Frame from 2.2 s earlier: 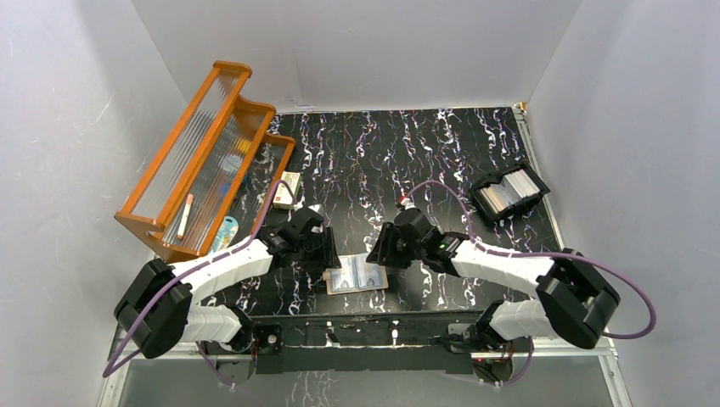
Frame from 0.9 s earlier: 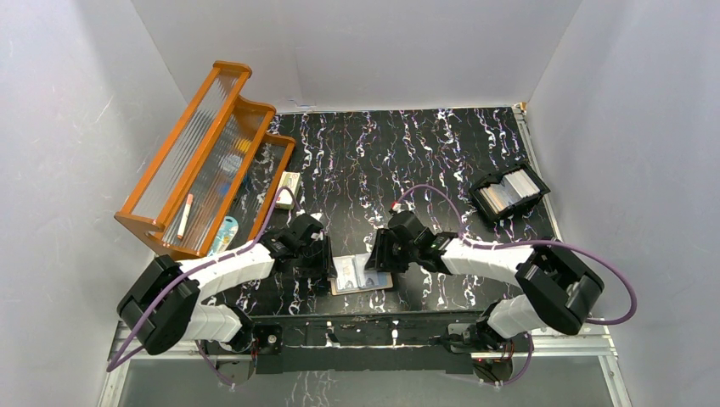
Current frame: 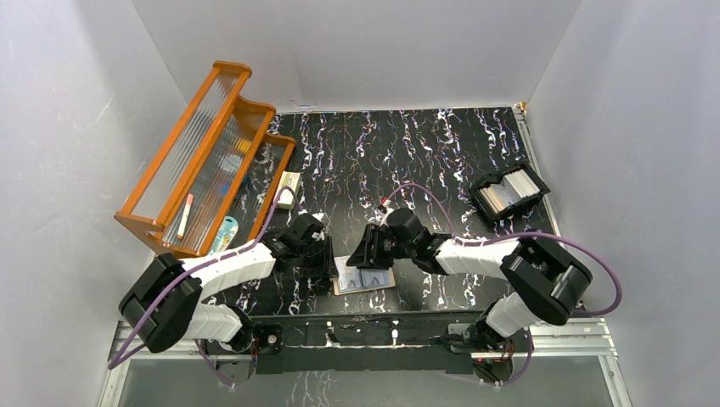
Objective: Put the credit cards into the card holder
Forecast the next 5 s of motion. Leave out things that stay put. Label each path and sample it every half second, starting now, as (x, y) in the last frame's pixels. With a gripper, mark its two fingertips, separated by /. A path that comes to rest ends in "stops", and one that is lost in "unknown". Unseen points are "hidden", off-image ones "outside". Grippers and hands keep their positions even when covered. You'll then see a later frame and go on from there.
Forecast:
robot's left gripper: (328, 275)/(337, 274) (337, 259)/(345, 258) (327, 274)/(335, 273) (329, 273)/(337, 272) (330, 272)/(337, 272) (327, 262)/(338, 261) (315, 239)/(347, 240) (311, 232)/(342, 241) (316, 236)/(345, 251) (308, 235)/(338, 248) (309, 235)/(337, 248)
robot's right gripper: (348, 262)/(357, 264) (368, 257)/(380, 259) (372, 265)/(385, 267) (366, 265)/(376, 267) (355, 260)/(364, 262) (350, 260)/(359, 262) (387, 188)/(400, 187) (482, 173)/(497, 169) (506, 186)/(520, 180) (517, 187)/(529, 182) (521, 184)/(524, 183)

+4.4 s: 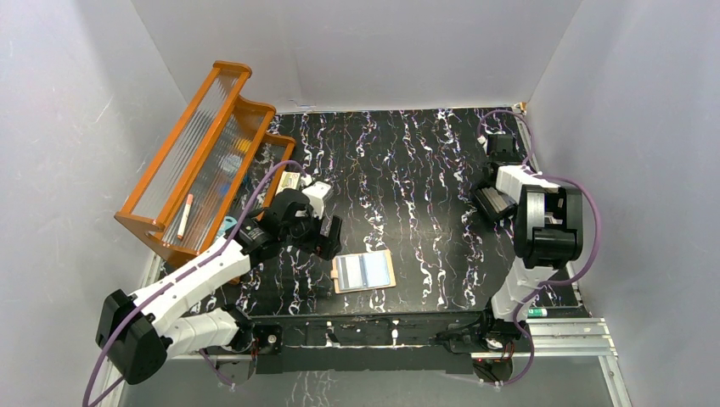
black box of cards: (510, 195) (514, 191) (519, 187) (521, 187) stops
robot's right gripper: (514, 187)/(528, 182) (520, 186)/(525, 184) (521, 181)/(521, 181) (503, 165)/(503, 165) (465, 161)/(465, 161) (508, 161)/(508, 161) (519, 172)/(519, 172) (513, 181)/(516, 180) (511, 180)/(517, 179) (512, 172)/(518, 171) (511, 170)/(516, 170)

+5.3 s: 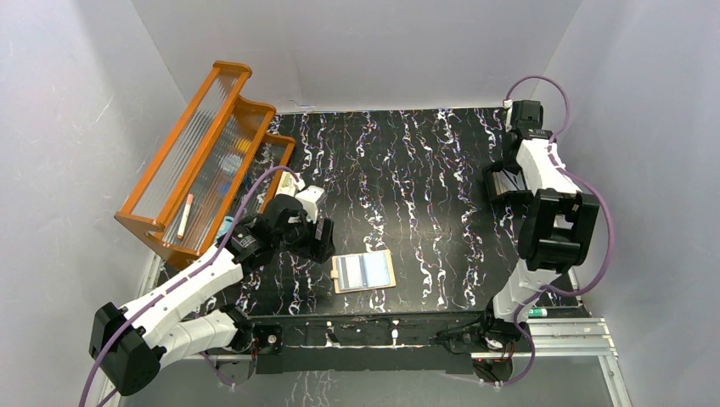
silver printed credit card: hidden hidden hidden hidden hidden hidden hidden (386, 180) (355, 213) (347, 226) (341, 240)
robot's left gripper: (312, 240)/(335, 250) (312, 240)/(335, 250) (312, 240)/(335, 250) (312, 241)/(335, 250) (312, 241)/(335, 250) (312, 240)/(335, 250) (312, 240)/(334, 250) (324, 247)/(344, 249) (334, 220)/(349, 216) (335, 213)/(346, 210) (343, 216)/(344, 216)
robot's right gripper: (514, 164)/(520, 163) (505, 169)/(515, 168) (494, 180)/(506, 177) (501, 176)/(502, 176) (510, 169)/(510, 169) (513, 168)/(513, 168) (506, 160)/(506, 160) (453, 147)/(453, 147) (380, 185)/(380, 185) (359, 207)/(359, 207) (360, 212)/(363, 211)

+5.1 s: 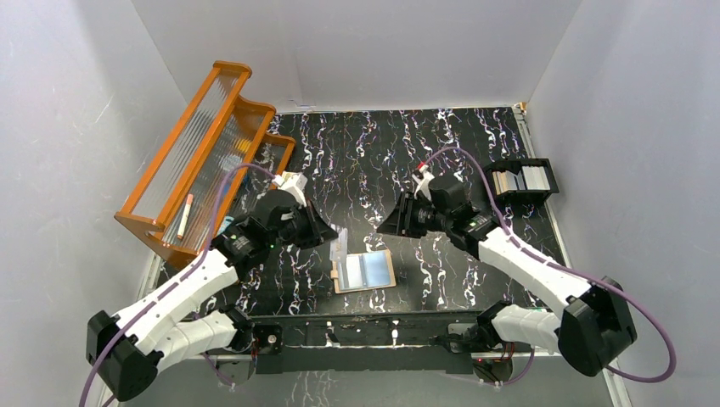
tan card holder with clear sleeves: (363, 272) (363, 272) (360, 273) (350, 274) stops
silver printed credit card: (339, 245) (342, 259) (341, 262) (341, 266) (342, 268) stops
robot's left gripper: (336, 234)/(337, 234) (339, 249)/(340, 249) (338, 250)/(339, 249) (341, 252)/(343, 251) (340, 255)/(341, 254) (340, 264)/(341, 263) (341, 261)/(342, 260) (343, 262)/(344, 261) stops
robot's right gripper: (378, 229)/(386, 231) (388, 258)/(399, 260) (377, 269)/(387, 270) (380, 268)/(391, 269) (375, 268)/(384, 270) (371, 269)/(379, 271) stops

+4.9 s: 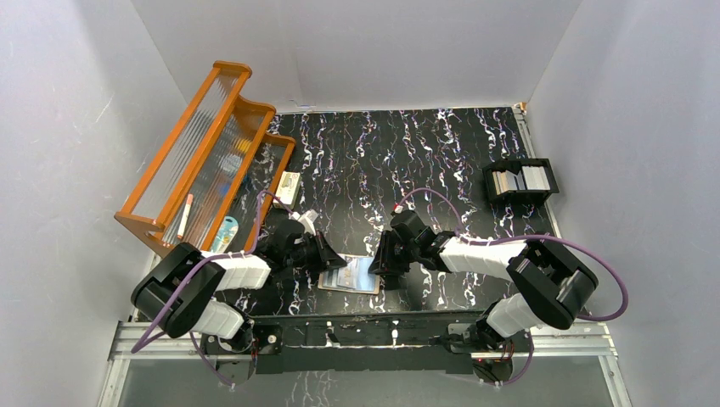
silver printed credit card: (345, 271) (348, 272) (349, 272) (352, 273) (355, 273) (357, 273) stops
robot's left gripper: (344, 263)/(345, 263) (347, 263)/(356, 260) (344, 264)/(352, 261) (350, 265)/(358, 264) (346, 265)/(358, 263) (346, 265)/(358, 263) (349, 266)/(357, 265) (349, 269)/(360, 266) (341, 253)/(359, 251) (324, 248)/(355, 253) (315, 241)/(345, 255)
robot's right gripper: (369, 270)/(375, 271) (369, 270)/(375, 271) (371, 269)/(376, 271) (370, 269)/(374, 270) (374, 268)/(379, 269) (376, 270)/(382, 272) (371, 269)/(376, 271) (369, 268)/(376, 271) (393, 227)/(407, 227) (471, 180)/(489, 180) (520, 173)/(538, 172)

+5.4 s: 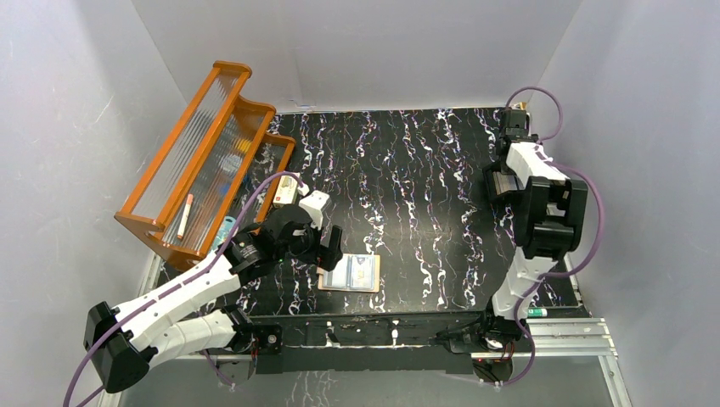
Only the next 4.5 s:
grey credit card with black stripe: hidden hidden hidden hidden hidden (439, 178) (398, 227) (373, 248) (358, 264) (360, 268)
robot's left gripper: (311, 240)/(342, 254) (309, 240)/(340, 255) (309, 240)/(340, 255) (309, 239)/(339, 254) (306, 239)/(337, 252) (300, 247)/(331, 255) (311, 260)/(323, 260) (314, 272)/(324, 271) (322, 278)/(326, 277) (322, 279)/(325, 278)
robot's right gripper: (518, 173)/(535, 171) (522, 179)/(535, 176) (528, 173)/(530, 173) (524, 170)/(524, 170) (494, 158)/(494, 158) (451, 162)/(451, 162) (397, 223)/(397, 223) (362, 250)/(362, 250) (366, 256)/(366, 256) (366, 261)/(366, 261)

